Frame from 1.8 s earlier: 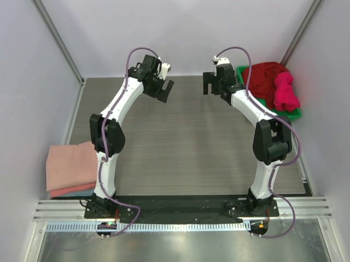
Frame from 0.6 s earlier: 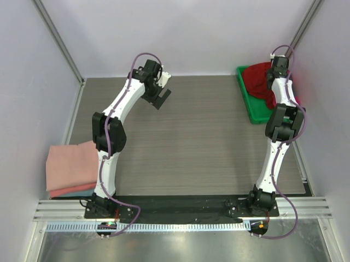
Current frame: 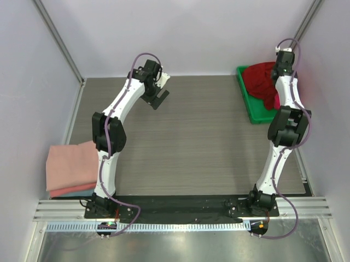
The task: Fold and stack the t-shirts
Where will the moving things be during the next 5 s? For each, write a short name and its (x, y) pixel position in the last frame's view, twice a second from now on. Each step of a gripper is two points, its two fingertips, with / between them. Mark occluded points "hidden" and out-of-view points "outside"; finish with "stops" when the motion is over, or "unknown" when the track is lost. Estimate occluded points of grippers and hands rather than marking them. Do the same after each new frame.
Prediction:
bright pink t-shirt: (286, 93) (250, 91) (225, 110) (200, 130) (194, 135) (194, 135) (194, 135) (194, 133) (174, 92) (170, 95) (175, 106)
robot's left gripper: (141, 98)/(155, 108) (129, 91)/(146, 100) (121, 98)/(139, 107) (118, 102)/(135, 111) (111, 105)/(129, 110) (108, 105)/(127, 110) (108, 105)/(127, 110) (109, 105)/(128, 110) (107, 101)/(125, 106) (113, 105)/(129, 109) (136, 123)/(145, 126)
robot's right gripper: (284, 81)/(284, 81) (251, 65)/(251, 65) (217, 88)/(228, 81) (193, 135)/(196, 129) (173, 135)/(175, 131) (177, 137)/(179, 134) (179, 135)/(182, 130) (179, 132)/(179, 132) (170, 52)/(170, 52) (203, 37)/(203, 37) (221, 93)/(221, 93)

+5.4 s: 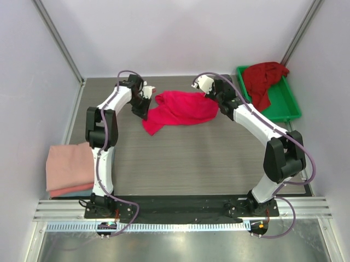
bright pink t-shirt: (179, 110) (174, 92) (171, 101) (173, 117) (174, 130) (174, 130) (174, 130) (174, 129) (173, 123) (173, 125) (173, 127)
robot's left gripper: (146, 119)/(147, 120) (140, 87)/(140, 87) (137, 131)/(144, 137) (135, 146)/(140, 151) (130, 154)/(135, 157) (133, 152)/(136, 155) (134, 155)/(136, 157) (135, 157)/(135, 157) (124, 126)/(124, 126) (127, 144)/(127, 144) (133, 159)/(133, 159)
robot's right gripper: (221, 91)/(221, 91) (220, 64)/(220, 64) (227, 91)/(227, 91) (226, 92)/(226, 92) (225, 94)/(225, 94) (225, 95)/(225, 95) (224, 96)/(224, 96) (224, 95)/(224, 95) (237, 112)/(237, 112) (212, 93)/(217, 89) (182, 106)/(185, 102)

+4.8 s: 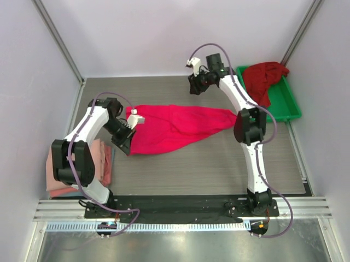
bright pink t-shirt: (173, 126) (172, 128) (172, 128) (172, 128) (172, 128) (172, 128) (186, 104) (180, 100) (185, 133) (189, 148) (189, 148)
robot's left gripper: (130, 154)/(130, 154) (135, 161)/(135, 161) (135, 161)/(135, 161) (135, 161)/(135, 161) (135, 161)/(136, 161) (135, 157)/(135, 157) (130, 100)/(130, 100) (103, 86)/(103, 86) (106, 98)/(106, 98) (128, 142)/(128, 142) (127, 147)/(127, 147)
robot's right gripper: (190, 93)/(194, 89) (172, 103)/(176, 99) (168, 105)/(172, 102) (169, 105)/(172, 103) (168, 106)/(170, 105) (173, 104)/(173, 104) (198, 51)/(198, 51) (229, 45)/(229, 45) (236, 60)/(236, 60) (210, 102)/(218, 96) (183, 130)/(187, 126)

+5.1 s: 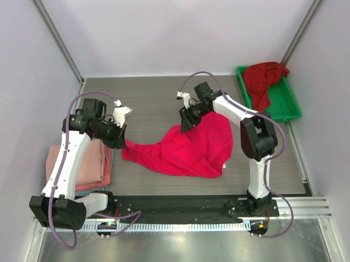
bright pink t-shirt: (189, 148) (189, 148) (189, 148) (189, 148) (188, 145) (181, 121) (181, 100) (185, 102) (205, 129) (182, 156) (182, 157)
robot's left gripper: (126, 146)/(126, 146) (123, 146)/(123, 146) (123, 146)/(123, 146) (120, 145)/(121, 145) (120, 143)/(120, 143) (105, 94)/(105, 95) (87, 68)/(87, 68) (65, 71)/(65, 71) (32, 79)/(32, 79) (92, 78)/(93, 79) (125, 109)/(125, 109)
robot's right gripper: (181, 132)/(185, 129) (180, 132)/(183, 129) (182, 137)/(184, 133) (181, 136)/(182, 133) (182, 134)/(182, 134) (224, 60)/(224, 60) (260, 42)/(260, 42) (322, 26)/(322, 26) outside (256, 48)/(256, 47) (225, 88)/(225, 88)

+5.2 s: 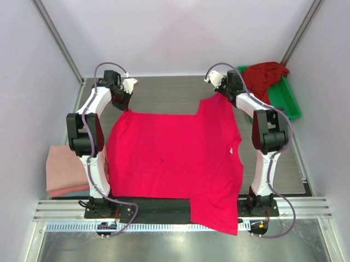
bright pink t-shirt: (182, 158) (183, 137) (183, 132) (183, 132) (183, 134) (183, 137) (183, 140) (183, 142) stops
robot's left gripper: (128, 110)/(128, 110) (125, 91)/(125, 91) (125, 90)/(125, 90) (123, 85)/(123, 85) (122, 91)/(122, 91) (119, 97)/(119, 97) (119, 104)/(119, 104) (118, 114)/(118, 114) (116, 125)/(117, 126) (110, 107)/(116, 111) (127, 125)/(131, 127)
robot's right gripper: (225, 88)/(225, 88) (223, 67)/(223, 67) (224, 76)/(224, 76) (230, 77)/(230, 77) (233, 83)/(233, 83) (235, 93)/(235, 93) (236, 101)/(236, 101) (233, 111)/(234, 111) (231, 123)/(232, 122) (224, 128)/(228, 123) (216, 126)/(219, 123)

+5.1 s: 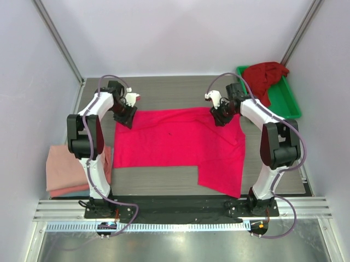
robot's left gripper: (127, 126)/(132, 128) (125, 130)/(130, 132) (124, 130)/(129, 132) (123, 130)/(128, 132) (121, 127)/(126, 129) (120, 121)/(126, 123) (118, 132)/(123, 133) (120, 131)/(123, 131) (120, 131)/(122, 131) (117, 128)/(118, 128) (115, 118)/(116, 118)
robot's right gripper: (216, 125)/(219, 121) (217, 121)/(220, 118) (215, 120)/(216, 118) (214, 120)/(214, 120) (203, 138)/(205, 135) (224, 109)/(227, 107) stops

